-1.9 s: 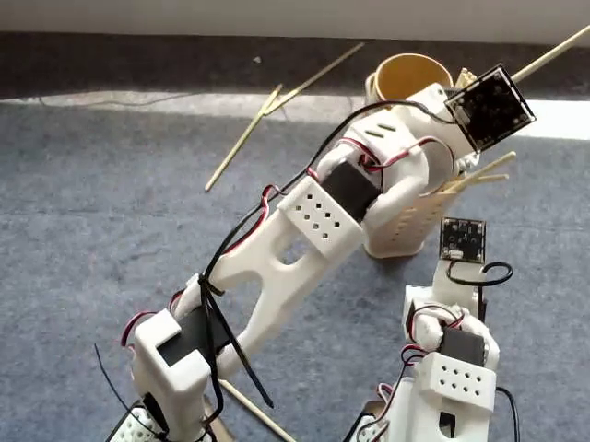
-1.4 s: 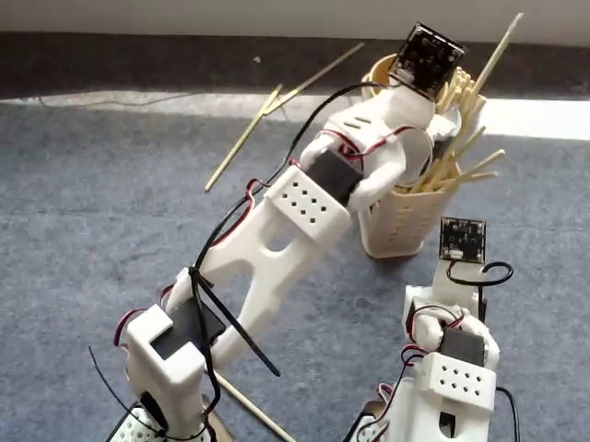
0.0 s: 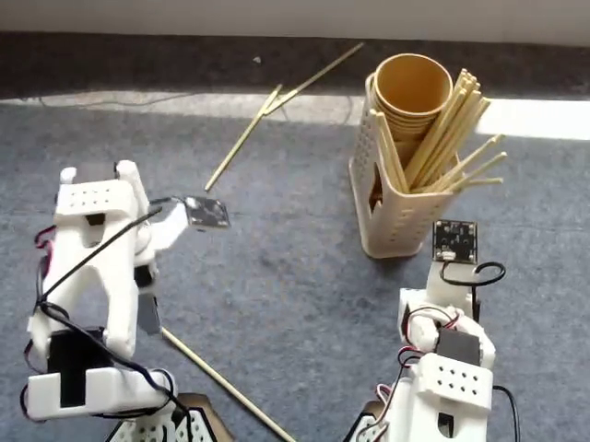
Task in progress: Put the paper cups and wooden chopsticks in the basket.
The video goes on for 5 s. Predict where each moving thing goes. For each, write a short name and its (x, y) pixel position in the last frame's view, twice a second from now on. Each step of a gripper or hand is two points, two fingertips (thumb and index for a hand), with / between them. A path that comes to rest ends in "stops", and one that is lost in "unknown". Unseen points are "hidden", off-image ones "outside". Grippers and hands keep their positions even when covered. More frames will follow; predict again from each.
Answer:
wooden chopstick: (230, 387) (230, 387) (230, 387) (239, 370) (243, 367) (244, 367) (261, 328) (261, 328) (261, 328) (262, 302) (247, 142)
left gripper: (147, 285)/(152, 333) (175, 336)/(179, 378) (191, 352)/(187, 359) (198, 327)/(194, 344) (192, 302)/(187, 345) (197, 310)/(193, 348) (201, 319)/(200, 325) (204, 299)/(202, 314) (212, 310)/(209, 332) (215, 298)/(215, 308) (199, 174)/(204, 180)

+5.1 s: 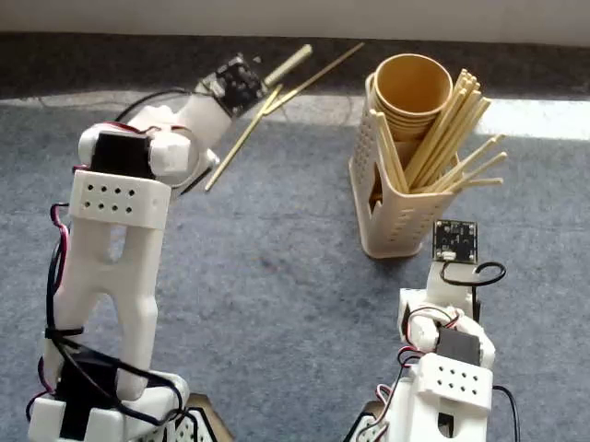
wooden chopstick: (243, 104) (347, 48) (456, 92) (416, 176) (400, 187) (387, 197) stops
wooden chopstick: (243, 138) hidden (243, 138) (243, 138) (243, 138) (242, 130) (233, 91) (225, 52) (341, 34) (480, 54) (482, 75)
left gripper: (195, 145)/(201, 150) (340, 50)/(349, 53) (447, 95)/(460, 105) (422, 106)/(459, 135) (309, 130)/(338, 148) (219, 142)/(240, 151) (216, 107)/(231, 113) (213, 72)/(222, 75) (333, 46)/(341, 49) (471, 61)/(479, 66) (467, 77)/(477, 82)
right gripper: (442, 308)/(454, 309) (442, 308)/(454, 309) (442, 308)/(454, 309) (443, 308)/(455, 310) (448, 309)/(459, 311) (451, 309)/(463, 311) (450, 309)/(461, 311) (449, 309)/(460, 310) (454, 304)/(465, 307) (477, 286)/(486, 289) (504, 261)/(510, 264)

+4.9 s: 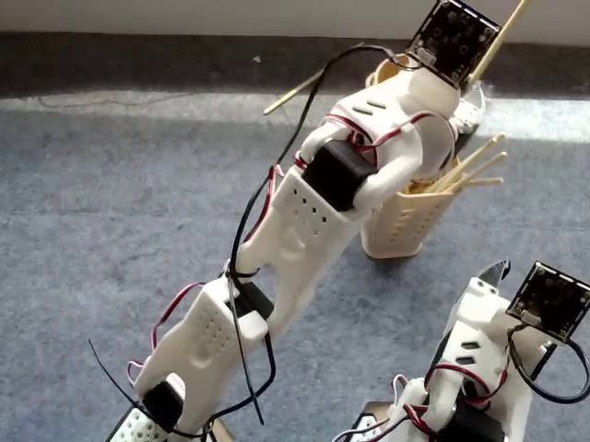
wooden chopstick: (444, 180) (444, 180) (444, 180) (444, 180) (444, 180) (440, 186) (435, 194) (434, 197) (436, 192) stops
wooden chopstick: (485, 63) (468, 124) (468, 124) (468, 124) (468, 124) (460, 128) (450, 145) (447, 153) (448, 157) (443, 161) (449, 163)
stack of brown paper cups: (411, 99) (411, 99) (411, 99) (411, 99) (411, 99) (410, 101) (405, 104) (410, 107) (422, 104) stops
left gripper: (471, 78)/(478, 83) (451, 70)/(472, 79) (297, 2)/(321, 6) (243, 46)/(267, 51) (230, 56)/(254, 61) (229, 59)/(253, 64) (230, 64)/(254, 69) (230, 66)/(254, 71) (230, 66)/(254, 71) (230, 66)/(254, 71) (230, 72)/(254, 77)
right gripper: (504, 261)/(510, 264) (505, 261)/(511, 264) (513, 253)/(519, 257) outside (572, 92)/(583, 97) (550, 92)/(561, 96) (519, 105)/(530, 110) (508, 110)/(518, 114) (500, 108)/(510, 113) (484, 114)/(494, 118) (495, 107)/(505, 111)

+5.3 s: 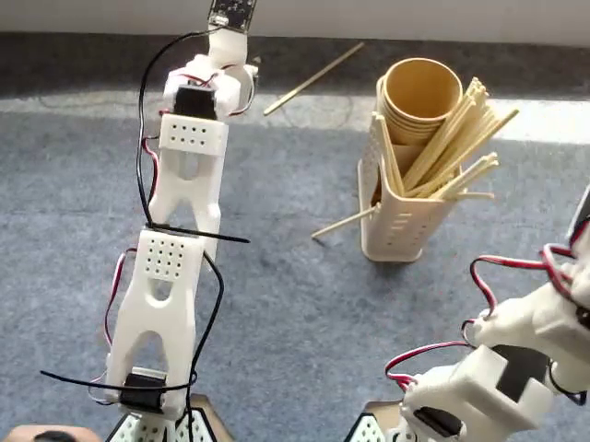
wooden chopstick: (313, 79) (313, 79) (313, 79) (313, 79) (313, 79) (314, 79) (313, 80) (291, 83) (256, 59) (260, 72) (292, 115)
left gripper: (230, 81)/(254, 86) (267, 114)/(286, 121) (272, 120)/(291, 128) (269, 120)/(288, 126) (242, 95)/(261, 99) (256, 103)/(275, 108) (276, 108)/(286, 112) (275, 112)/(282, 114) (243, 85)/(250, 87) (227, 101)/(234, 105) (226, 151)/(232, 157)
right gripper: outside outside (554, 226)/(564, 230) (532, 244)/(542, 249) (520, 246)/(530, 250) (514, 244)/(524, 248) (507, 249)/(518, 254) (506, 251)/(516, 256) (498, 254)/(508, 258) (492, 255)/(502, 259) (487, 254)/(498, 258)
hand on the left: (60, 440)/(97, 438) (189, 440)/(211, 430) (171, 440)/(195, 440) outside (120, 433)/(172, 421) (169, 437)/(208, 435) outside outside outside outside outside

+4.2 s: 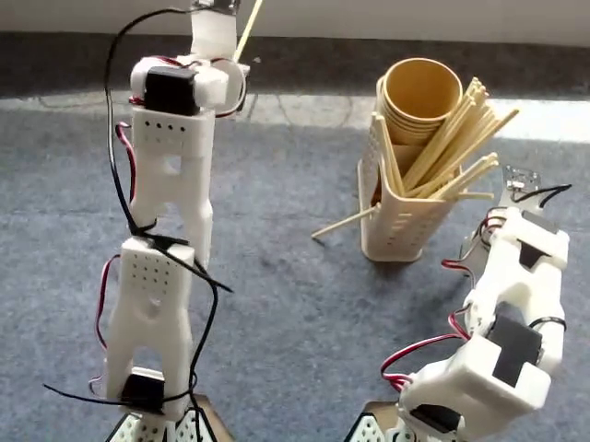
wooden chopstick: (241, 46) (273, 89) (305, 132) (248, 158) (218, 215) (247, 232) (247, 232) (248, 233) (248, 234) (246, 230) (235, 212)
left gripper: (228, 71)/(235, 74) (227, 121)/(233, 125) (226, 171)/(231, 177) (187, 194)/(192, 201) (183, 221)/(194, 233) (206, 217)/(224, 237) (248, 195)/(267, 214) (253, 192)/(271, 209) (250, 189)/(266, 205) (255, 180)/(270, 194) (252, 180)/(260, 187)
right gripper: (494, 255)/(504, 260) (490, 254)/(500, 259) (486, 254)/(496, 258) (484, 253)/(494, 258) (484, 253)/(494, 258) (483, 253)/(493, 258) stops

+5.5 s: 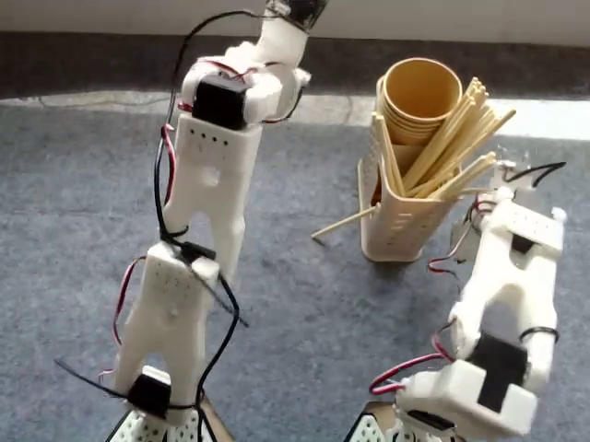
wooden chopstick: (442, 192) (443, 192) (443, 192) (443, 192) (443, 192) (443, 192) (455, 192) (482, 193) (470, 193) (448, 192) (443, 192)
wooden chopstick: (381, 206) (381, 206) (381, 206) (381, 206) (381, 206) (381, 206) (392, 204) (419, 197) (407, 199) (385, 204) (381, 205)
wooden chopstick: (454, 165) (446, 169) hidden hidden hidden hidden (455, 170) (483, 170) (471, 170) (449, 170) (444, 169)
wooden chopstick: hidden (425, 61) (462, 73) (485, 92) (474, 113) (462, 135) (469, 148) (502, 149) (486, 148) (457, 146) (451, 146)
beige plastic basket: (408, 175) (408, 175) (408, 175) (408, 175) (408, 175) (408, 175) (415, 174) (430, 173) (423, 174) (411, 175) (408, 175)
stack of brown paper cups: (420, 104) (420, 104) (420, 104) (420, 104) (420, 104) (420, 104) (431, 104) (459, 103) (447, 103) (425, 104) (420, 104)
left gripper: (271, 92)/(277, 96) (415, 69)/(423, 75) (479, 79)/(486, 86) (477, 104)/(485, 113) (405, 139)/(415, 153) (334, 174)/(346, 194) (301, 201)/(310, 227) (324, 215)/(323, 249) (313, 215)/(320, 241) (294, 212)/(312, 225) (302, 215)/(321, 217)
right gripper: (484, 235)/(494, 239) (483, 250)/(490, 253) (487, 272)/(527, 289) (489, 288)/(554, 315) (487, 292)/(553, 319) (485, 296)/(552, 323) stops

